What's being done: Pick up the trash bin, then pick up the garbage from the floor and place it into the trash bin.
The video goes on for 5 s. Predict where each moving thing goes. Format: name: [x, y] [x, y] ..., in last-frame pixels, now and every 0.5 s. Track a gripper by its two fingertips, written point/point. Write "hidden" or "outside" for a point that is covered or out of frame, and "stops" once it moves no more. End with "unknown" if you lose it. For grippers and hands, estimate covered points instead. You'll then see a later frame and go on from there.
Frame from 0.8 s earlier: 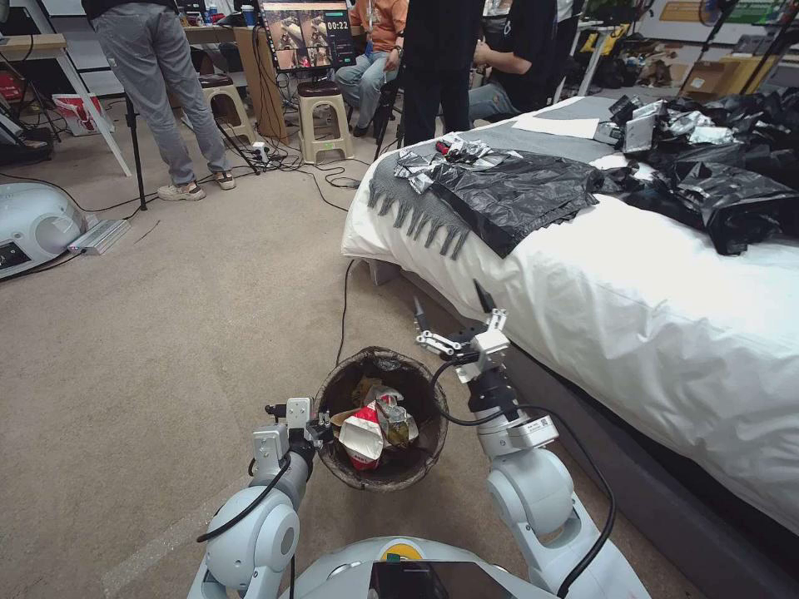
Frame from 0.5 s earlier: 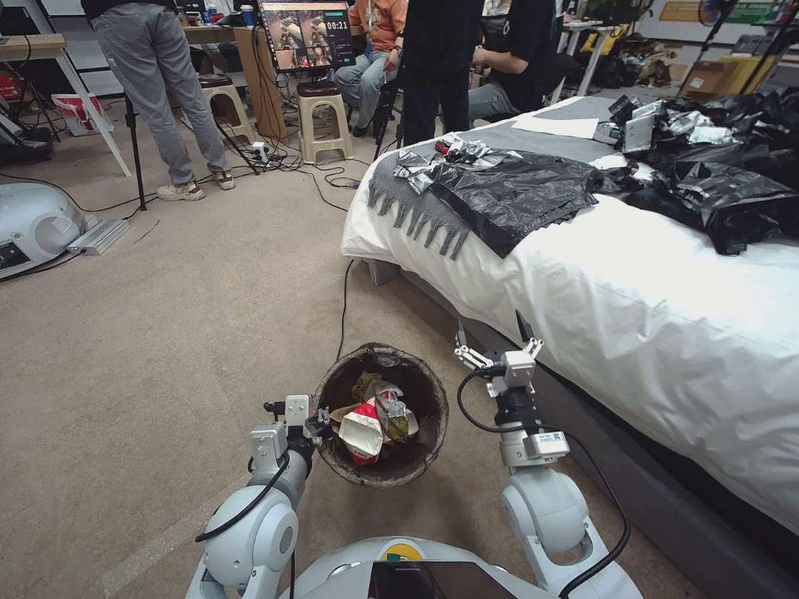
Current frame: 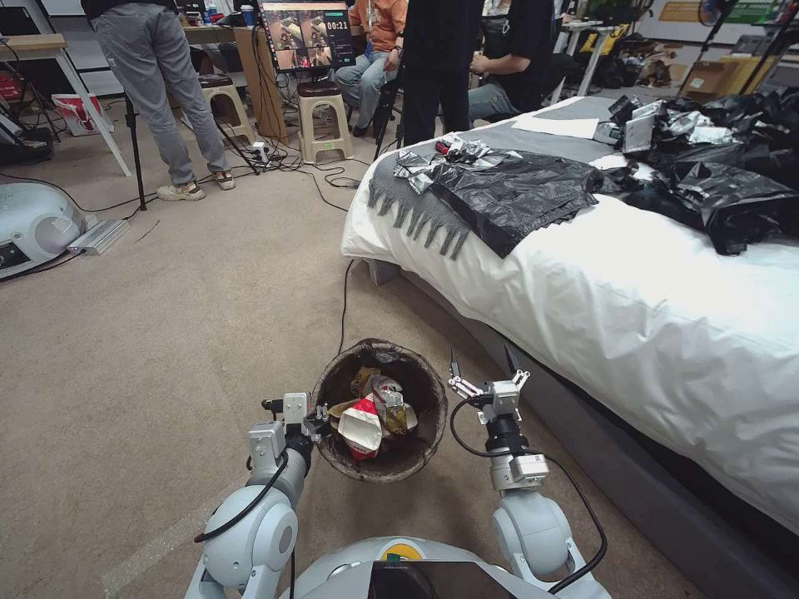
trash bin with black liner: [378, 411] [379, 410] [380, 409] [381, 407] [380, 406] [380, 405] [380, 402] [381, 399] [359, 386] [341, 382] [341, 396]
robot's left gripper: [329, 394]/[330, 394] [329, 391]/[329, 391] [328, 390]/[329, 390] [330, 389]/[330, 389] [329, 388]/[330, 388] [329, 387]/[329, 387] [328, 383]/[328, 383] [329, 379]/[329, 379] [315, 371]/[315, 371] [298, 375]/[298, 375] [296, 393]/[296, 393]

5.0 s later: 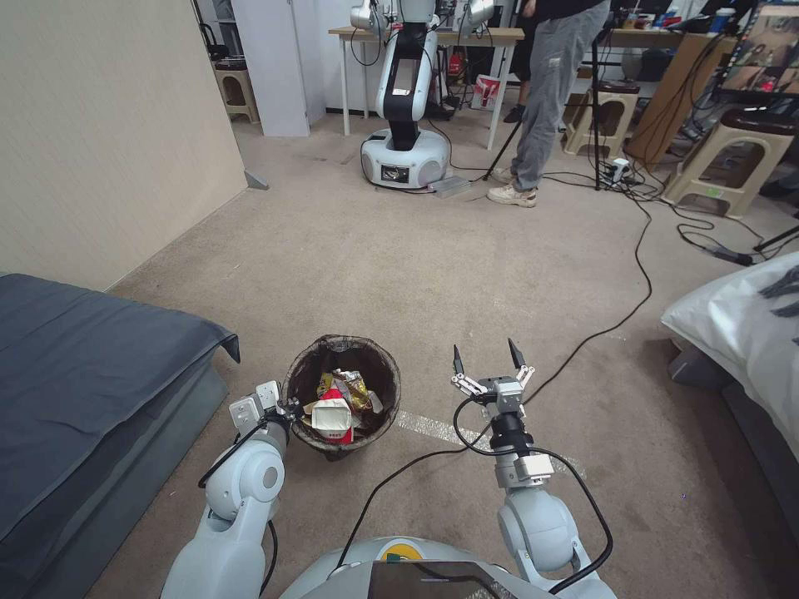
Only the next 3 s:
robot's left gripper: [296, 393]/[296, 393] [299, 402]/[309, 398] [298, 405]/[312, 399] [283, 396]/[321, 384] [270, 345]/[319, 343] stops
robot's right gripper: [507, 341]/[455, 347] [505, 341]/[454, 348] [505, 341]/[453, 349] [505, 340]/[454, 347] [519, 337]/[466, 340] [543, 349]/[488, 348] [542, 351]/[486, 351]

